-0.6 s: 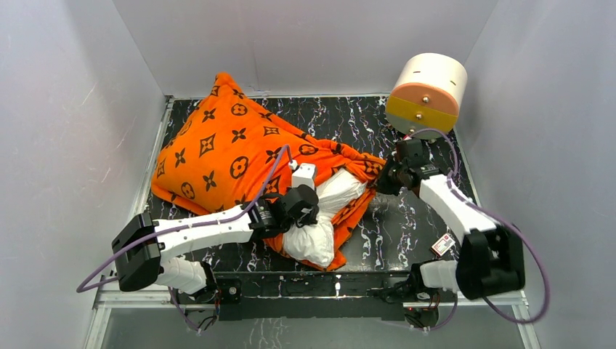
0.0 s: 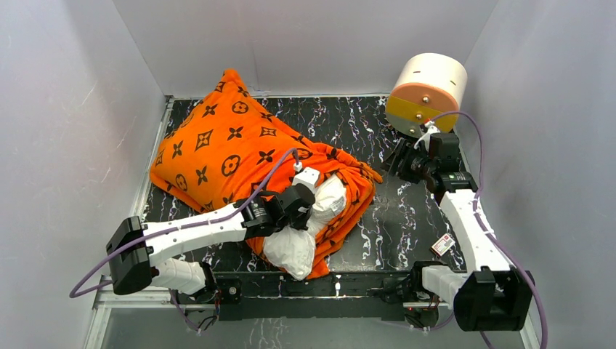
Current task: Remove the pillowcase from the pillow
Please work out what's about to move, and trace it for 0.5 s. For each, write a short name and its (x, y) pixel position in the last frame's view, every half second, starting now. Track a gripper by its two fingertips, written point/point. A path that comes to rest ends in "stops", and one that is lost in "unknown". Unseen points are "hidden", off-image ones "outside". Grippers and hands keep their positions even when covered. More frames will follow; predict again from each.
robot's right gripper: (379, 165)/(392, 170) (341, 182)/(352, 180)

